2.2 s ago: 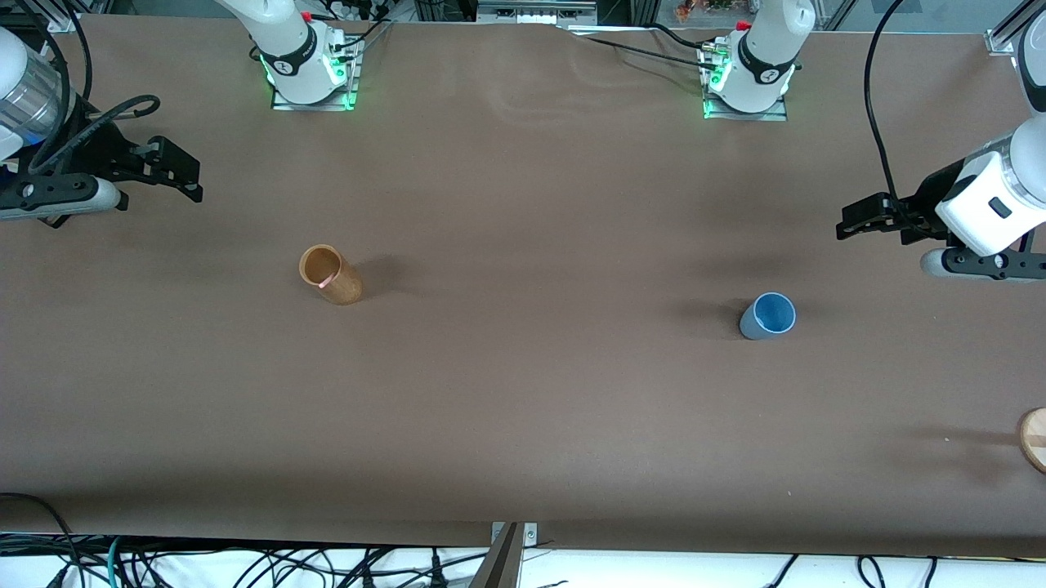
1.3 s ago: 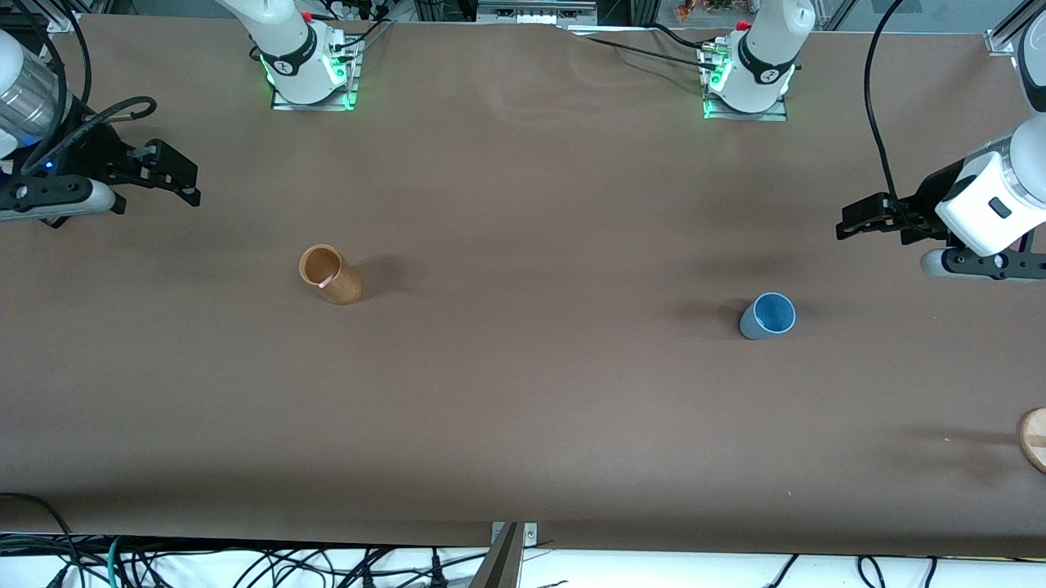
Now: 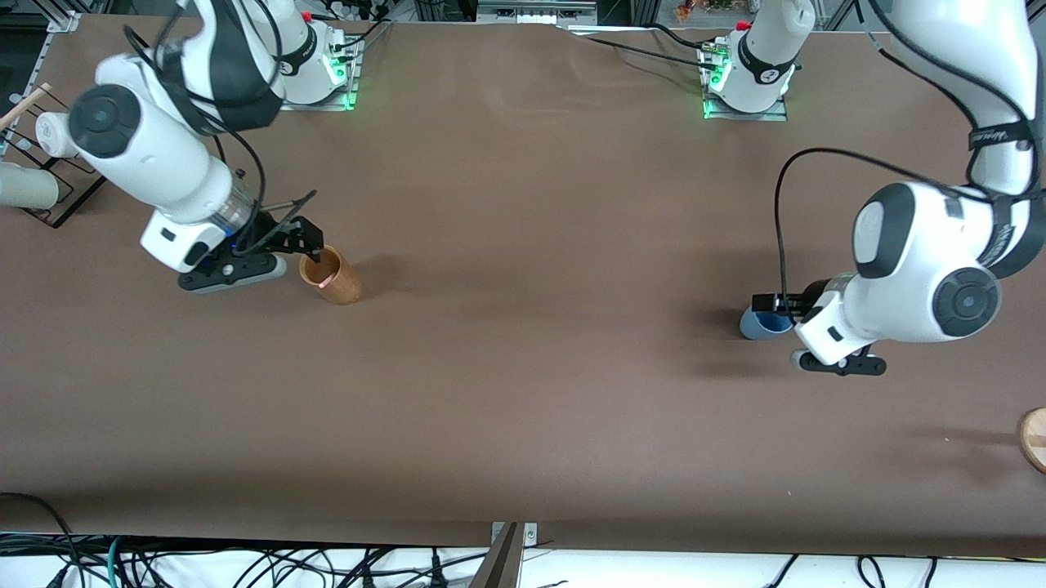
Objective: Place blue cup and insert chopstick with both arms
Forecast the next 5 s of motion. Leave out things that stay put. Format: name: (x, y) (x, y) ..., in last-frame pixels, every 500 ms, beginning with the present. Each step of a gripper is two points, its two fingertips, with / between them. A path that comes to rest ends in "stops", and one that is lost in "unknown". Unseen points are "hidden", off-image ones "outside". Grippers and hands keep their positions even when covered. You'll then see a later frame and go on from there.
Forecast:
blue cup: (768, 315) (768, 315) hidden hidden hidden hidden hidden hidden (559, 268) hidden hidden
pink chopstick: (325, 281) (325, 281) hidden hidden hidden hidden (272, 234) (275, 243) (275, 243) (282, 243) (289, 242)
robot's left gripper: (756, 305)/(806, 309) (740, 321)/(788, 326) (734, 321)/(780, 325) (724, 316)/(769, 322) (729, 317)/(761, 320) (746, 320)/(748, 320) (677, 306)/(680, 306) (567, 268)/(570, 268) (538, 262)/(540, 262) (537, 267)/(541, 267) (522, 271)/(548, 269)
robot's right gripper: (261, 270)/(315, 258) (291, 279)/(338, 268) (305, 282)/(346, 273) (321, 283)/(337, 279) (326, 284)/(330, 283) (296, 257)/(301, 256) (260, 237)/(265, 235) (266, 249)/(271, 248) (266, 249)/(271, 248) (269, 249)/(274, 247) (274, 247)/(279, 246)

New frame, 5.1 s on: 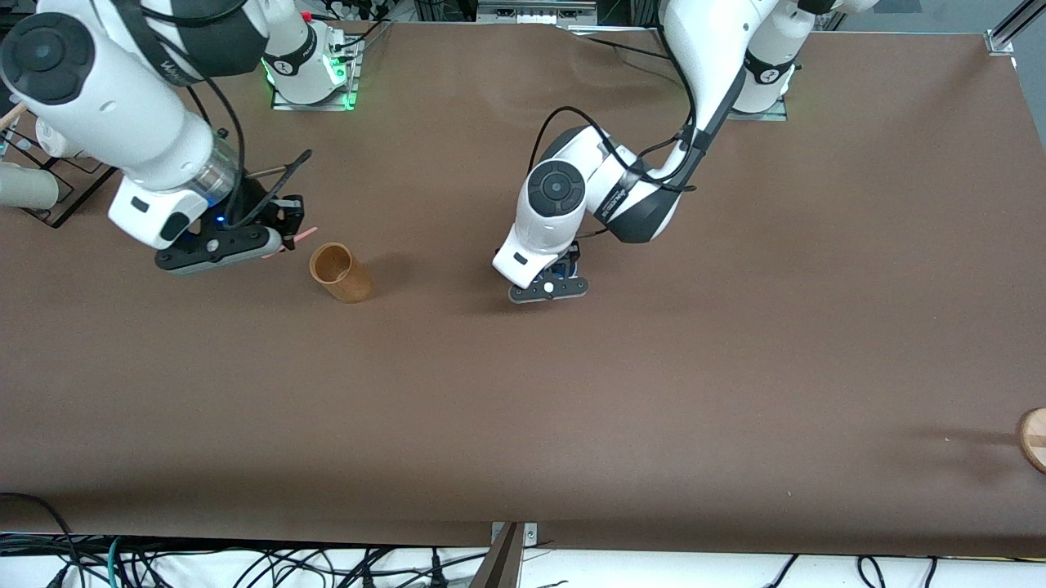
pink chopstick: (291, 242) (384, 248) (477, 254) (523, 263) (542, 273) (552, 273) (557, 281) stops
robot's left gripper: (515, 270)/(549, 266) (570, 274)/(624, 266) (764, 267)/(824, 275) (833, 230)/(896, 239) (828, 224)/(889, 233) stops
robot's right gripper: (284, 246)/(289, 245) (387, 244)/(392, 244) (480, 249)/(484, 249) (529, 266)/(534, 266) (534, 273)/(539, 273) (536, 270)/(549, 271) (499, 257)/(552, 262) (383, 260)/(445, 262) (218, 224)/(283, 222) (159, 188)/(225, 183) (162, 192)/(228, 187)

